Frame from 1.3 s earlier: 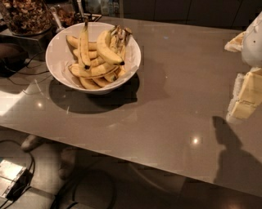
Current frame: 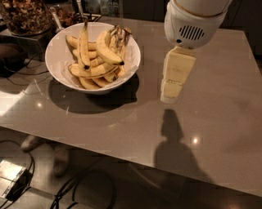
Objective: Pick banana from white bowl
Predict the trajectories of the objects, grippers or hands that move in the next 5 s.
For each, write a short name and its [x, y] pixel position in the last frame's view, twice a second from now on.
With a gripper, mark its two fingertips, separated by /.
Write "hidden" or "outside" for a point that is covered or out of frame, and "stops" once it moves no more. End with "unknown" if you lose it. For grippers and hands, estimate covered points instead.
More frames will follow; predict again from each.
robot gripper: [168, 101]/[173, 34] [150, 89]/[158, 26] [133, 76]/[143, 18] [116, 67]/[129, 14] [102, 64]/[117, 16] [93, 61]/[109, 19] [93, 59]/[112, 22] [93, 56]/[116, 26] [92, 57]/[113, 31] [96, 61]/[116, 38] [100, 60]/[115, 46]

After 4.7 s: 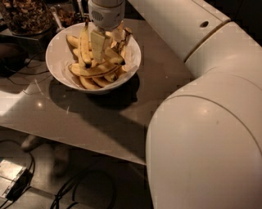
curved yellow banana: [108, 49] [109, 49] [110, 48] [106, 44] [110, 37] [117, 32] [126, 30] [132, 28] [133, 26] [143, 28] [147, 36]
robot gripper: [98, 62]/[117, 41] [100, 59]/[114, 46] [102, 58]/[113, 47] [100, 52]/[111, 41] [103, 46]/[114, 36] [110, 40]/[119, 31] [120, 37]/[128, 28] [128, 35]/[134, 26] [128, 33]/[135, 24] [136, 36]/[141, 27] [140, 44]/[145, 33]

